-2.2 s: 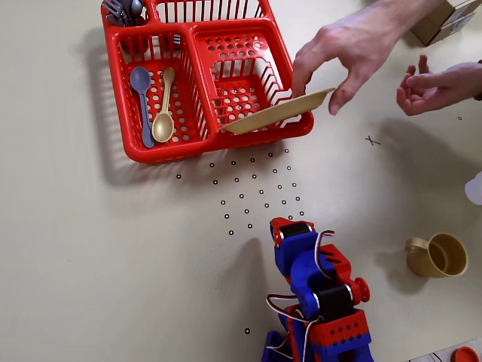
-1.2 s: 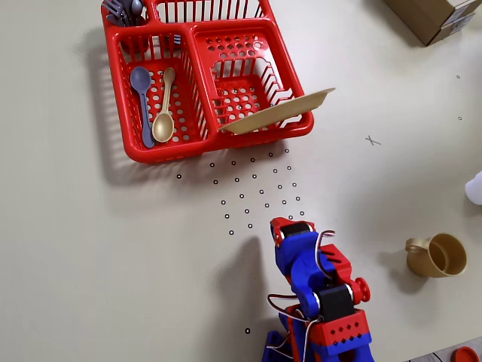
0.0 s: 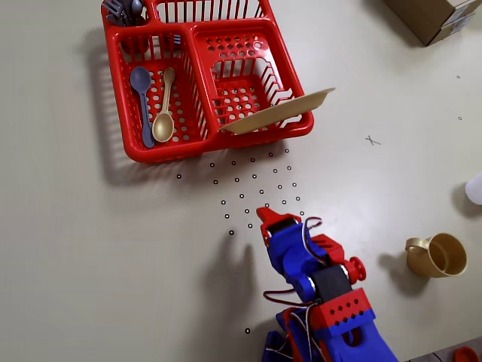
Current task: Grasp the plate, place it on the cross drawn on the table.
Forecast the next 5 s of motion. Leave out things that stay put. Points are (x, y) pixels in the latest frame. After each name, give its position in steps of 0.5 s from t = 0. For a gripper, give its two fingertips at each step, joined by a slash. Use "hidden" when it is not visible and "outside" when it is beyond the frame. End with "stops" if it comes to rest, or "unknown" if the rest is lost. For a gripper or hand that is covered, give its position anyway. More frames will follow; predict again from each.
beige plate: (277, 112) (277, 112) (277, 112) (277, 112) (277, 112) (277, 112) (276, 114) (275, 117) (275, 116) (279, 97) (284, 79)
red and blue gripper: (259, 210)/(265, 228) (245, 112)/(255, 151) (270, 81)/(287, 131) (280, 75)/(297, 125) (287, 76)/(302, 122) (287, 81)/(303, 121) (289, 89)/(301, 120) (293, 99)/(301, 118) (298, 103)/(301, 113) (305, 86)/(308, 97) (311, 69)/(314, 80)

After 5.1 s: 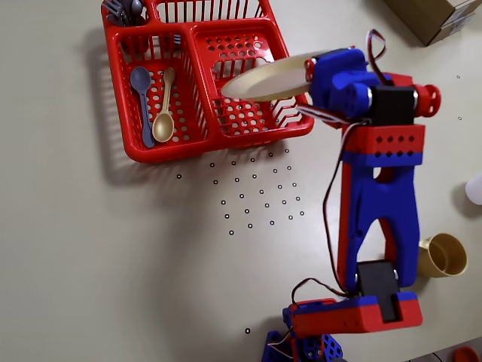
beige plate: (285, 75) (326, 61) (358, 78) (391, 91) (403, 102) (395, 114) (388, 122) (383, 127) (377, 130) stops
red and blue gripper: (313, 66)/(316, 76) (353, 56)/(354, 66) (384, 73)/(383, 83) (414, 88)/(413, 97) (422, 100)/(420, 109) (409, 113)/(407, 122) (396, 127)/(394, 136) (384, 139)/(383, 150) (370, 148)/(367, 165) (334, 164)/(332, 178) (299, 181)/(297, 191)

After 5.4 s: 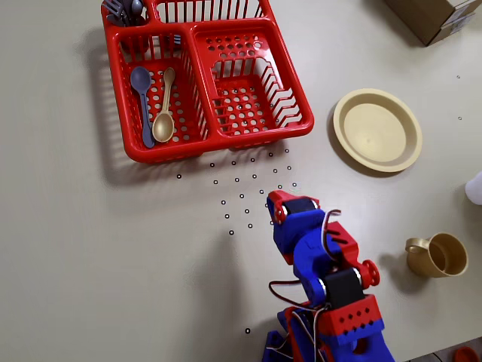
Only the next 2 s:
red and blue gripper: (271, 194)/(269, 201) (272, 214)/(270, 220) (272, 219)/(270, 225) stops

